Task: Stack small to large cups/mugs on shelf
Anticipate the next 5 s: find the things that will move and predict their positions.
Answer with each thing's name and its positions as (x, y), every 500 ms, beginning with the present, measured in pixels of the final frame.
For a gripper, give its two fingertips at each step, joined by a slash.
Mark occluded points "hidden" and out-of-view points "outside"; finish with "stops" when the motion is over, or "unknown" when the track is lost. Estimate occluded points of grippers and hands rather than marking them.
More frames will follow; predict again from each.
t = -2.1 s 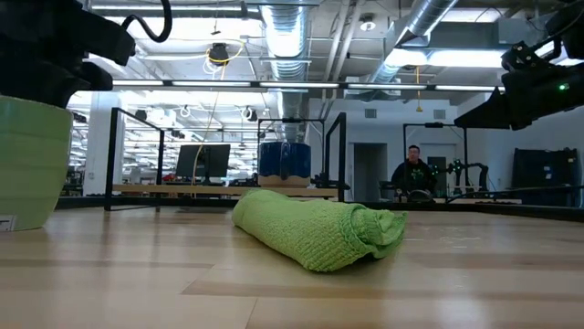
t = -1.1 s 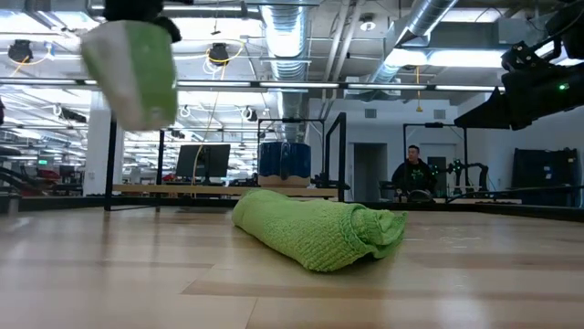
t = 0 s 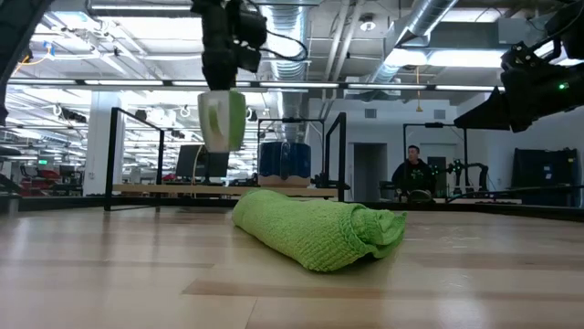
green and white mug: (223, 121) (227, 144) (232, 150) (230, 155) (232, 157) stops
robot's left gripper: (222, 113)/(222, 113) (228, 139)/(228, 139) (229, 143)/(229, 143) (228, 152)/(228, 152) (232, 152)/(232, 152) stops

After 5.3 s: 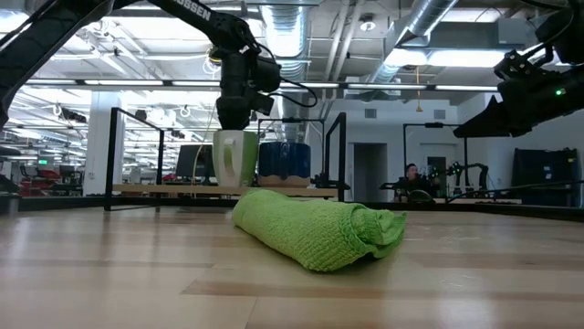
robot's left gripper: (234, 153)/(233, 152) (232, 152)/(230, 150) (234, 136)/(233, 133) (250, 88)/(249, 78) outside outside (165, 13)/(164, 2) (145, 63)/(148, 55) (147, 81)/(152, 74) (146, 87)/(150, 80) (145, 90)/(149, 84)
robot's right gripper: (455, 134)/(457, 136) (455, 134)/(457, 136) (455, 134)/(457, 136) (455, 134)/(457, 136) (455, 134)/(457, 136) (454, 133)/(456, 136) (454, 133)/(456, 136) (454, 132)/(455, 135) (461, 77)/(456, 86) (470, 15)/(459, 27) outside

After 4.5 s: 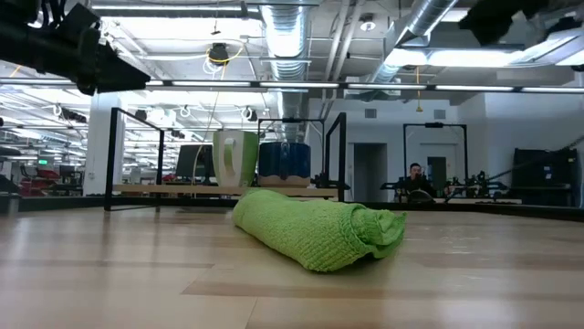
robot's right gripper: (470, 15)/(459, 27) outside outside outside/(417, 30) outside/(480, 47) outside/(551, 37) outside outside outside outside outside/(575, 140)

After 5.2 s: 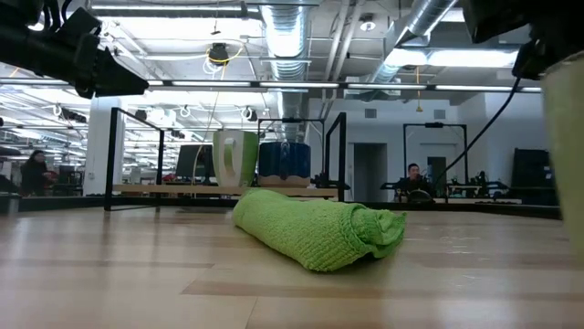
yellow mug with white handle: (582, 158) (508, 143) (420, 133) (328, 124) (237, 115) (226, 148) (228, 168) stops
robot's right gripper: (582, 132)/(570, 137) (498, 137)/(498, 139) (367, 67)/(368, 70) (303, 69)/(305, 72) (257, 104)/(259, 106) (244, 134)/(247, 135) (243, 149)/(249, 152) (241, 147)/(251, 152) (246, 131)/(260, 140) (262, 31)/(274, 44) outside

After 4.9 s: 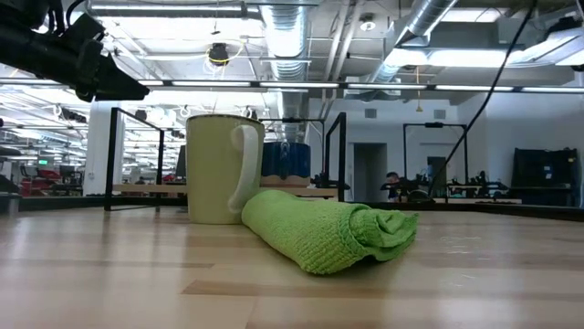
robot's left gripper: (145, 98)/(149, 94) (144, 98)/(149, 94) (145, 98)/(149, 94) (145, 97)/(149, 92) (145, 97)/(149, 92) (147, 93)/(151, 88) (158, 45)/(153, 30) (187, 75)/(188, 60) (214, 92)/(218, 80) (216, 124)/(219, 118) (213, 125)/(217, 120)
robot's right gripper: outside outside (414, 4)/(417, 9) (435, 51)/(442, 55) (442, 76)/(450, 81) (445, 91)/(453, 97) (445, 107)/(452, 112) (444, 120)/(454, 124) (446, 151)/(456, 152) stops

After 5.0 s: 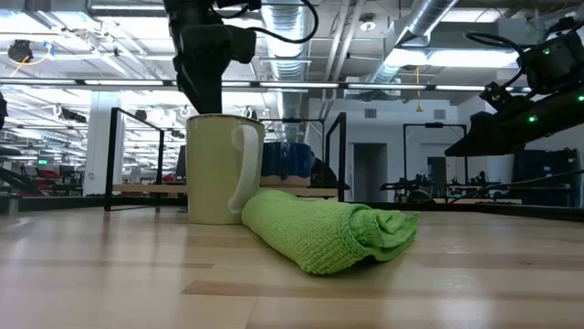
robot's left gripper: (213, 125)/(217, 120) (210, 131)/(213, 125) (208, 146)/(211, 143) (210, 147)/(213, 143) (226, 144)/(231, 140) (226, 144)/(231, 140) (220, 145)/(225, 141) (222, 145)/(224, 144) (218, 154)/(220, 153) stops

